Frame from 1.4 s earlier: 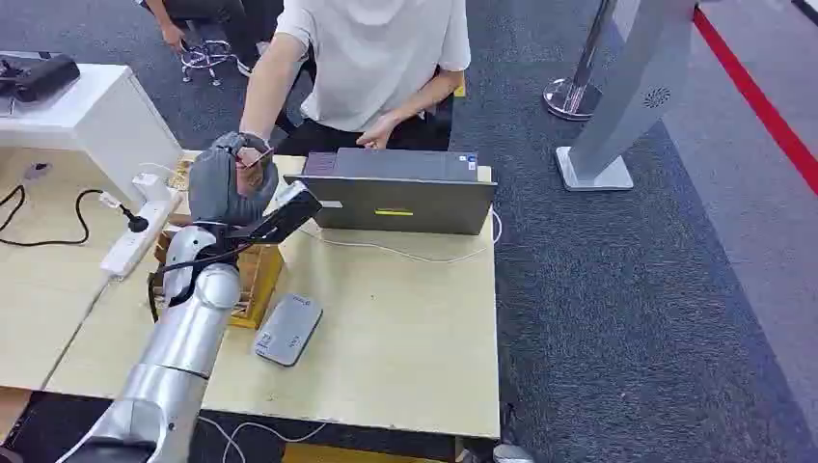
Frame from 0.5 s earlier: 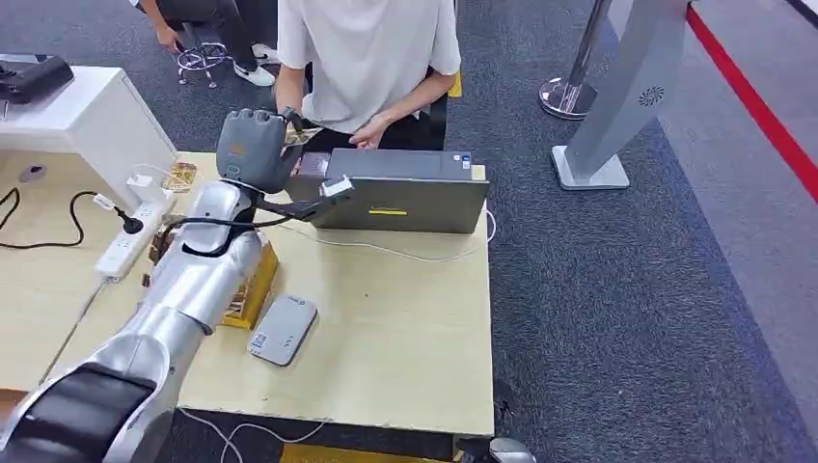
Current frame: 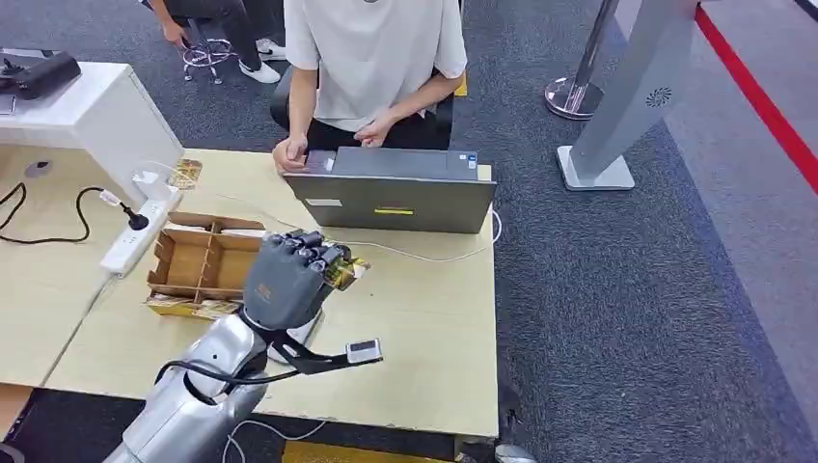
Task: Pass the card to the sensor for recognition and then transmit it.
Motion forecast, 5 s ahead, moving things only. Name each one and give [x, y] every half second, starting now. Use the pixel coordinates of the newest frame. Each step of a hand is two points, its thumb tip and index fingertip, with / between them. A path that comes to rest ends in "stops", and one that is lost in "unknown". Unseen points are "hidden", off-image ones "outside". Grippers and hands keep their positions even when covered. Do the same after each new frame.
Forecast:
gold patterned card: [346, 271] [342, 295] [338, 318] [321, 332] [304, 336] [309, 344] [312, 344] [329, 229] [339, 160] hidden hidden
robot hand: [341, 279]/[340, 260] [338, 301]/[339, 283] [334, 324]/[339, 305] [317, 338]/[322, 319] [300, 343]/[304, 324] [303, 349]/[309, 331] [304, 350]/[312, 331] [315, 238]/[321, 218] [316, 166]/[319, 135] [300, 154]/[300, 97] [284, 143]/[280, 60]
human hand on the left: [291, 157]/[303, 165] [292, 157]/[303, 164] [292, 157]/[304, 164] [292, 158]/[303, 166] [291, 159]/[300, 169] [293, 157]/[305, 164] [294, 157]/[305, 165] [280, 149]/[273, 157] [273, 144]/[257, 153] [279, 145]/[263, 154] [285, 147]/[270, 156]

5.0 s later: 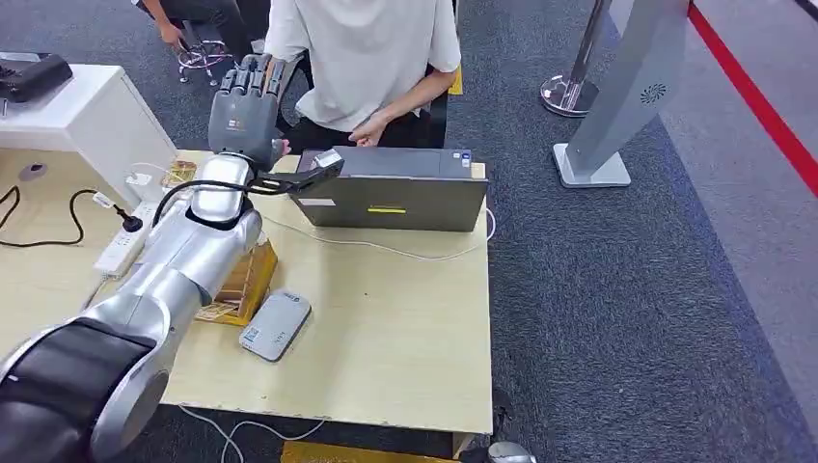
robot hand: [284, 143]/[280, 60] [289, 200]/[277, 126] [295, 257]/[274, 191] [300, 313]/[271, 257] [272, 342]/[284, 270] [272, 342]/[282, 272] [276, 357]/[288, 292] [267, 373]/[281, 314] [230, 349]/[236, 287] [227, 341]/[231, 278] [224, 333]/[226, 268]
human hand on the left: [285, 147]/[270, 156] [288, 150]/[280, 159] [290, 152]/[291, 163] [293, 155]/[302, 166] [291, 155]/[303, 165] [293, 156]/[303, 168] [294, 155]/[304, 167] [294, 155]/[304, 167] [291, 159]/[296, 171] [274, 176]/[264, 186] [257, 193]/[231, 201]

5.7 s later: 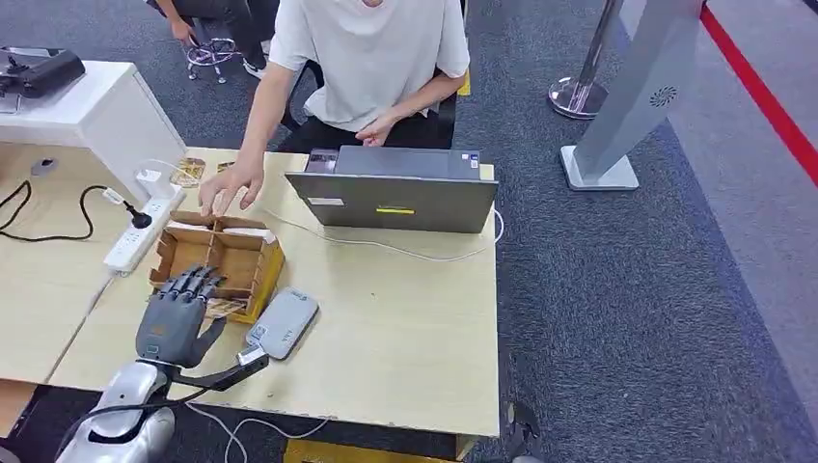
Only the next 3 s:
pale gold card: [222, 308] [224, 302] [225, 298] [237, 248] [232, 141] [236, 143] [243, 175]
robot hand: [222, 318]/[221, 279] [217, 306]/[213, 293] [219, 304]/[215, 292] [231, 261]/[224, 248] [227, 151]/[217, 138] [214, 153]/[185, 96] [201, 187]/[147, 75]
human hand on the left: [242, 207]/[206, 215] [243, 208]/[207, 214] [243, 210]/[208, 214] [240, 200]/[216, 213] [222, 114]/[231, 139] [225, 121]/[229, 138] [234, 156]/[222, 160]

